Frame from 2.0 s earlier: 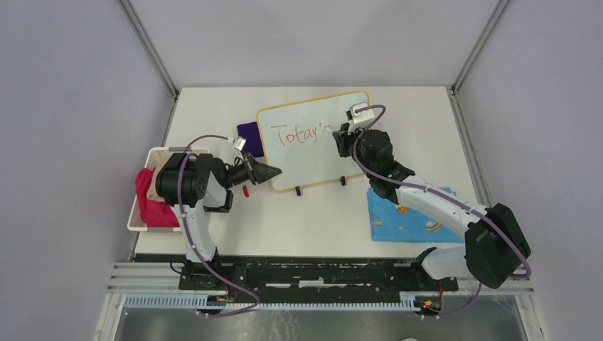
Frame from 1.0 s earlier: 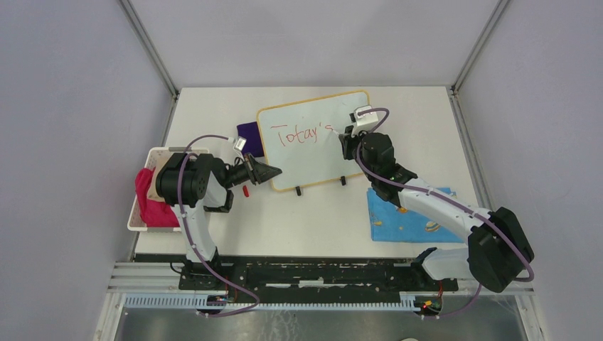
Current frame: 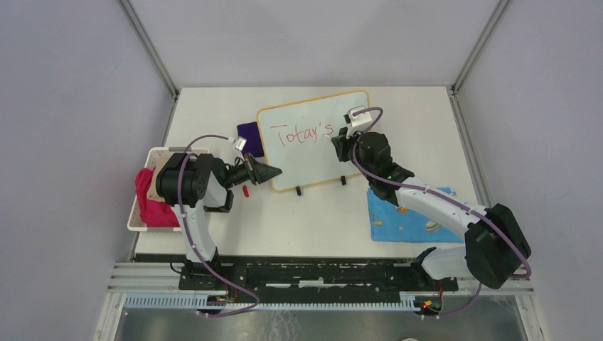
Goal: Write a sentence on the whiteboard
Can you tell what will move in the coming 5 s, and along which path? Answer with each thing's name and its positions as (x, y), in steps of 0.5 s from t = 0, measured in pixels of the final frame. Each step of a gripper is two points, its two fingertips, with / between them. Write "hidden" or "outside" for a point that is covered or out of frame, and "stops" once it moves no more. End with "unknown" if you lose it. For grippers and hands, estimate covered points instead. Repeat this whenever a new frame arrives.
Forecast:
white marker pen: (333, 139) (331, 143) (314, 183) (301, 182) (292, 180) (290, 179) (290, 180) (293, 179) (295, 174) (296, 176) (297, 181)
robot's right gripper: (335, 137)/(337, 137) (330, 143)/(332, 142) (314, 177)/(316, 175) (303, 169)/(304, 167) (294, 169)/(296, 168) (294, 170)/(296, 169) (296, 172)/(298, 171) (299, 170)/(301, 169) (301, 164)/(303, 163) (301, 169)/(303, 168) (300, 179)/(302, 177)

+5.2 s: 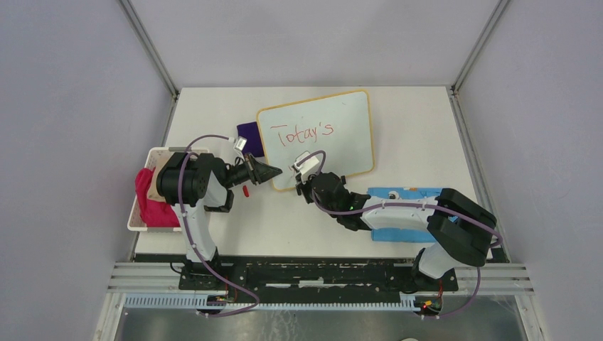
white marker pen: (297, 183) (299, 178) (301, 174) (306, 168) (304, 169) (302, 170) (305, 173) (307, 171) (305, 167) stops
robot's right gripper: (299, 180)/(301, 178) (290, 179)/(292, 177) (291, 178)/(293, 177) (306, 168)/(308, 167) (305, 166)/(307, 165) (304, 168)/(306, 167) (308, 172)/(310, 171) (309, 168)/(311, 167) (307, 164)/(308, 163) (306, 165)/(308, 164) (313, 163)/(315, 161)

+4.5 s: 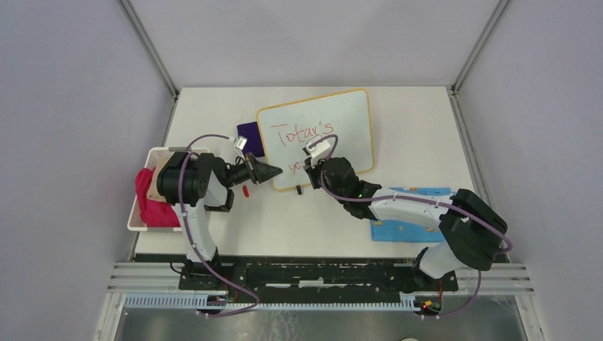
white marker pen: (305, 167) (310, 165) (309, 167) (310, 170) (312, 171) (315, 168) (314, 165) (317, 170) (319, 168) (319, 163) (318, 163)
robot's right gripper: (307, 165)/(308, 164) (313, 163)/(315, 161) (311, 166)/(313, 165) (312, 167)/(314, 166) (314, 170)/(316, 169) (317, 166)/(319, 165) (317, 163)/(319, 162) (318, 167)/(320, 166) (321, 168)/(323, 167) (321, 162)/(323, 161) (321, 161)/(323, 160)

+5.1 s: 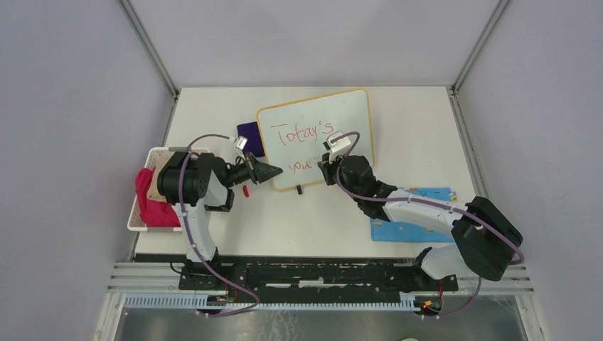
white marker pen: (318, 163) (320, 169) (321, 169) (321, 166) (323, 163) (331, 158) (342, 162) (339, 159) (335, 151) (336, 156) (338, 163)
robot's right gripper: (321, 161)/(323, 160) (324, 167)/(325, 166) (324, 169)/(326, 168) (322, 164)/(324, 163) (325, 161)/(327, 160) (331, 159)/(333, 158) (344, 162)/(346, 162) (340, 159)/(342, 158) (336, 150)/(339, 149) (338, 152)/(340, 151) (341, 162)/(343, 161)

